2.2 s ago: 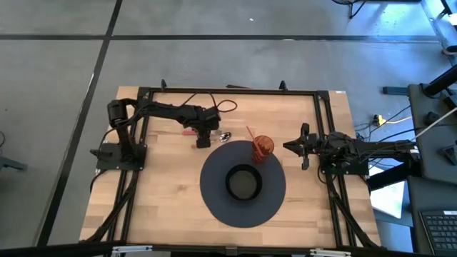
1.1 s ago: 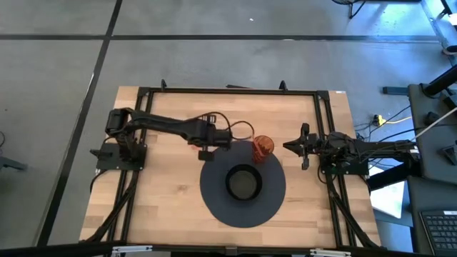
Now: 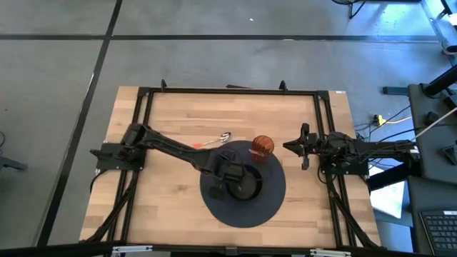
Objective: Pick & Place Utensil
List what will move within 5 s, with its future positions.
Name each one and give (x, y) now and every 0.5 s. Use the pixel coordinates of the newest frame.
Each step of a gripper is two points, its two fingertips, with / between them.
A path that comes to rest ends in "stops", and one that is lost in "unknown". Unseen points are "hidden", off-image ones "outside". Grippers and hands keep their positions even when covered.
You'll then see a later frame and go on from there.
pink-handled fork: (223, 173) hidden hidden hidden hidden hidden hidden hidden hidden hidden (237, 180)
robot's left gripper: (228, 176)/(228, 176) (233, 173)/(233, 174) (236, 165)/(236, 165) (234, 173)/(234, 173) (234, 172)/(234, 172) (232, 172)/(232, 172) (236, 172)/(236, 172) (238, 172)/(238, 173) (239, 171)/(238, 173) (235, 166)/(233, 168) (229, 159)/(229, 159)

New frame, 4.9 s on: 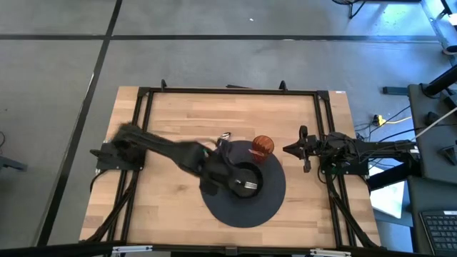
robot's left gripper: (226, 163)/(226, 164) (221, 131)/(221, 131) (196, 126)/(196, 127) (185, 123)/(185, 123) (182, 120)/(182, 120) (185, 124)/(185, 124) (185, 125)/(185, 125) (185, 125)/(185, 125) (177, 112)/(177, 112) (181, 110)/(182, 110) (202, 109)/(202, 109)

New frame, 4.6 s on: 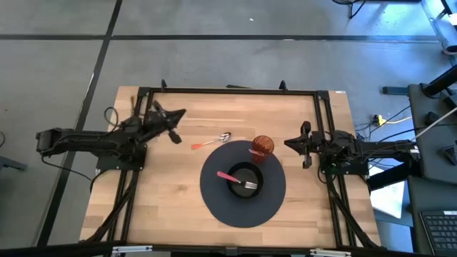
robot's left gripper: (186, 110)/(186, 110) (206, 113)/(206, 113) (213, 123)/(213, 124) (214, 128)/(215, 136) (216, 135)/(217, 144) (215, 135)/(216, 144) (215, 136)/(216, 144) (214, 137)/(215, 143) (216, 142)/(216, 143) (216, 137)/(216, 137) (218, 133)/(218, 133)

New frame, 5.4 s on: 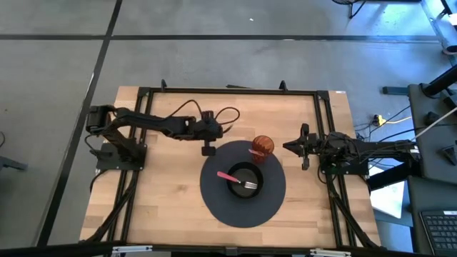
orange-handled spoon: (211, 132) (211, 137) (214, 147) (219, 154) (221, 158) (233, 169) (236, 172) stops
robot's left gripper: (220, 133)/(220, 133) (218, 134)/(218, 134) (217, 141)/(217, 141) (224, 150)/(224, 151) (224, 154)/(224, 154) (224, 155)/(224, 155) (223, 156)/(223, 156) (216, 147)/(216, 147) (189, 134)/(189, 134) (175, 134)/(175, 134) (175, 139)/(175, 139)

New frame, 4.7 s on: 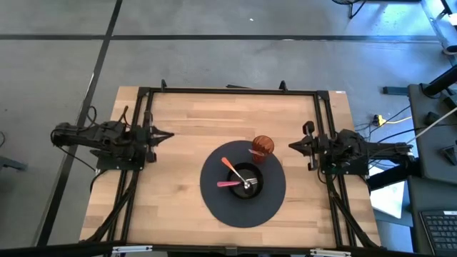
robot's left gripper: (174, 134)/(174, 134) (177, 143)/(177, 143) (180, 141)/(180, 141) (181, 144)/(181, 144) (182, 144)/(182, 144) (182, 140)/(182, 140) stops

